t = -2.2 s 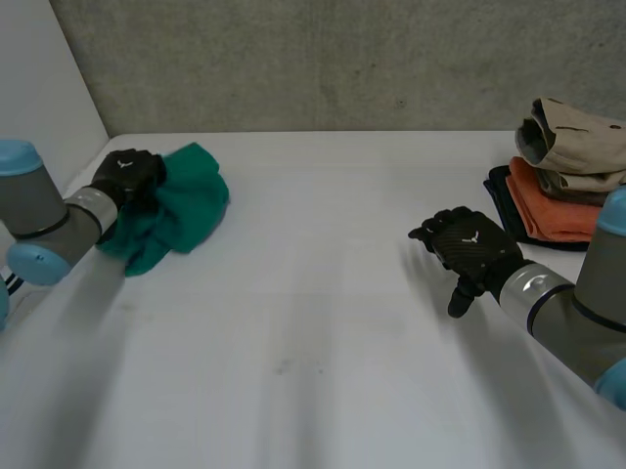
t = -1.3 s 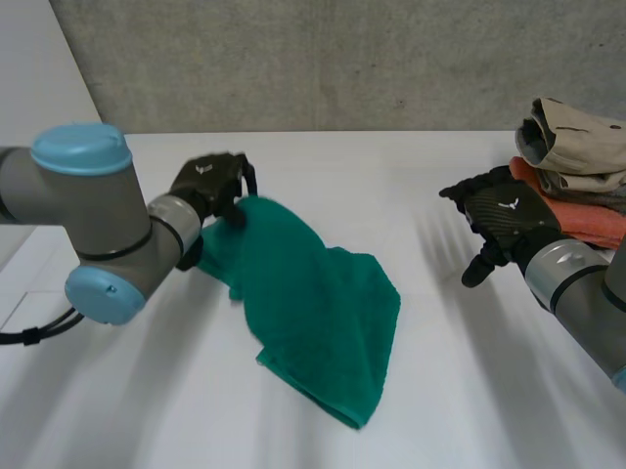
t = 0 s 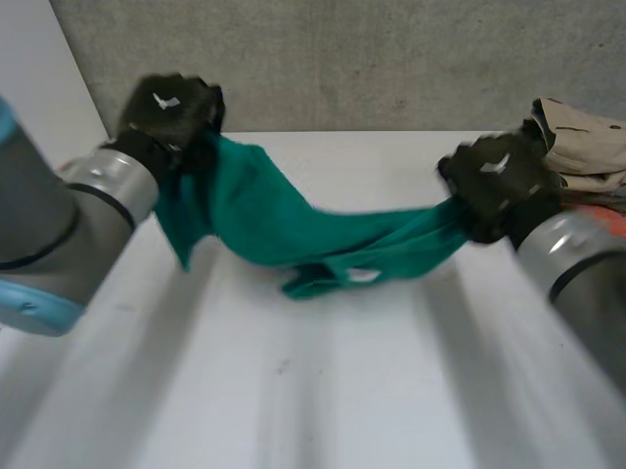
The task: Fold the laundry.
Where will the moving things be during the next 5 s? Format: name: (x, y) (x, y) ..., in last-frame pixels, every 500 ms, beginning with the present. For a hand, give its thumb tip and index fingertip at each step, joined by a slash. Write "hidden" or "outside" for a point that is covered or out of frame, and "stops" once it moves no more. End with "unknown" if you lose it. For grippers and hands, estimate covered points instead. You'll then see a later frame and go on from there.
green towel: (298, 230) (327, 259) (335, 271) (337, 271) (341, 256) (298, 233) (243, 210) (233, 210) (223, 210) (268, 267) (295, 296)
left robot hand: (204, 163)/(215, 137) (204, 210)/(220, 171) (225, 228)/(242, 168) (274, 265)/(285, 233) (222, 224)/(231, 202) (191, 158)/(201, 132) (171, 90)/(183, 57) outside outside outside (164, 244)/(175, 219)
right robot hand: (474, 230)/(454, 196) (487, 224)/(464, 199) (450, 246)/(432, 217) (446, 250)/(426, 219) (480, 224)/(456, 194) (479, 229)/(454, 179) (468, 244)/(443, 168) (391, 254)/(367, 201) (315, 264)/(291, 234) (391, 263)/(362, 211) (437, 255)/(407, 197)

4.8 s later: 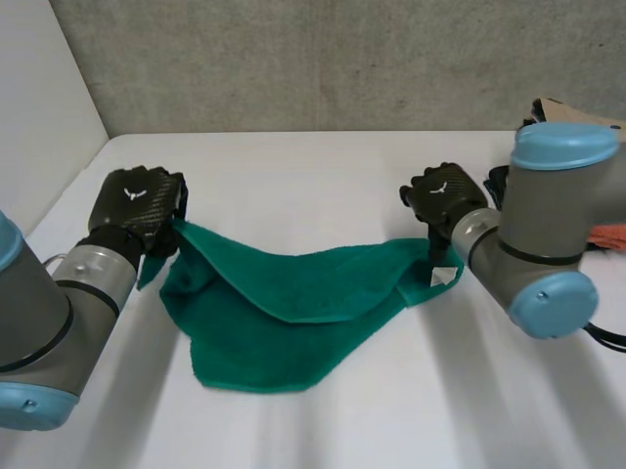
green towel: (295, 301) (294, 289) (292, 278) (352, 272) (246, 117) (204, 113) (191, 157) (250, 192) (328, 225) (333, 252) (339, 279)
left robot hand: (168, 249)/(179, 223) (158, 237)/(169, 212) (149, 225)/(159, 201) (133, 250)/(144, 231) outside outside (108, 46)/(127, 18) (116, 98)/(132, 75) (127, 162)/(139, 148) (137, 222)/(150, 204) (147, 281)/(161, 260)
right robot hand: (436, 262)/(405, 196) (437, 245)/(410, 197) (438, 229)/(416, 198) (520, 218)/(498, 198) outside outside (305, 233)/(301, 197) (392, 187)/(383, 158) (501, 129)/(484, 109) (509, 200)/(485, 178) (518, 270)/(486, 247)

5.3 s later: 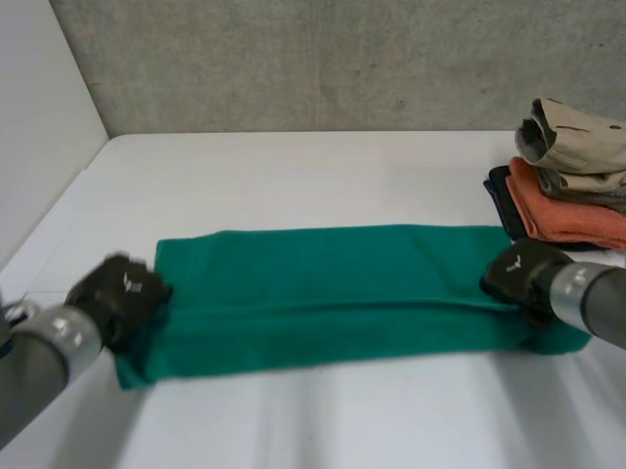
green towel: (342, 295) (340, 280) (337, 266) (337, 266) (337, 260) (332, 259) (329, 252) (328, 244) (352, 266) (328, 64) (325, 120)
left robot hand: (153, 317)/(168, 294) (173, 277)/(197, 234) (193, 238)/(226, 175) (181, 235)/(196, 208) (166, 224)/(194, 179) (137, 228)/(159, 188) (130, 221)/(152, 179) (129, 211)/(153, 166) (128, 269)/(143, 238) outside outside
right robot hand: (523, 313)/(486, 288) (506, 274)/(476, 227) (489, 234)/(467, 165) (490, 290)/(459, 217) (495, 252)/(464, 178) (475, 227)/(449, 186) (457, 220)/(433, 191) (438, 219)/(418, 195) (528, 251)/(494, 225) outside outside

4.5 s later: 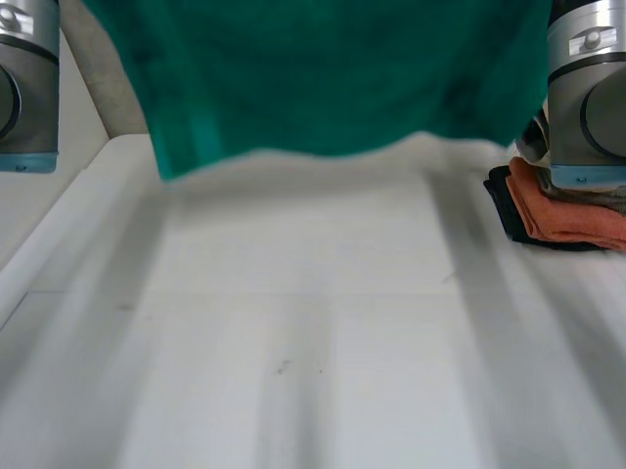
green towel: (328, 64) (325, 120) (323, 176) (321, 233) (325, 252) (330, 271) (335, 290) (339, 288) (408, 295) (365, 304) (351, 306)
left robot hand: outside outside outside (128, 247)/(140, 220) (141, 249)/(159, 206) (154, 252)/(178, 192) (166, 254)/(198, 178) (161, 272)/(193, 188) (154, 272)/(185, 181) (158, 276)/(188, 180) (212, 299)/(235, 207)
right robot hand: outside outside outside (497, 271)/(471, 245) (502, 271)/(474, 232) (507, 271)/(476, 218) (513, 272)/(478, 204) (555, 282)/(527, 246) (592, 226)/(569, 199) (339, 314)/(309, 278) (332, 348)/(299, 296)

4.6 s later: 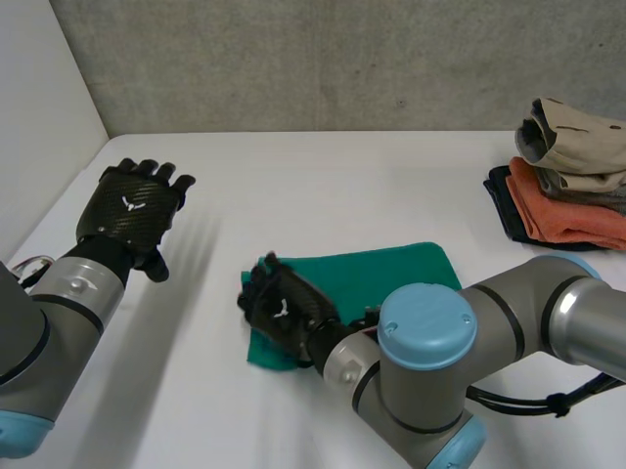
green towel: (350, 306) (352, 307) (353, 307) (350, 309) (341, 313) (332, 317) (331, 318) (328, 321) (327, 322) (327, 322) (322, 313)
left robot hand: (159, 277)/(190, 180) (225, 305)/(246, 214) (291, 334)/(302, 248) (312, 340)/(319, 255) (266, 313)/(278, 221) (220, 286)/(236, 187) (266, 327)/(283, 238) (281, 347)/(295, 259) (277, 325)/(295, 232) (285, 291)/(311, 196) (297, 275)/(336, 184)
right robot hand: (274, 340)/(243, 301) (347, 350)/(313, 294) (420, 360)/(384, 287) (443, 358)/(403, 278) (390, 339)/(346, 263) (338, 319)/(288, 248) (369, 322)/(332, 247) (393, 328)/(361, 249) (387, 339)/(352, 257) (376, 356)/(336, 269) (357, 349)/(323, 270)

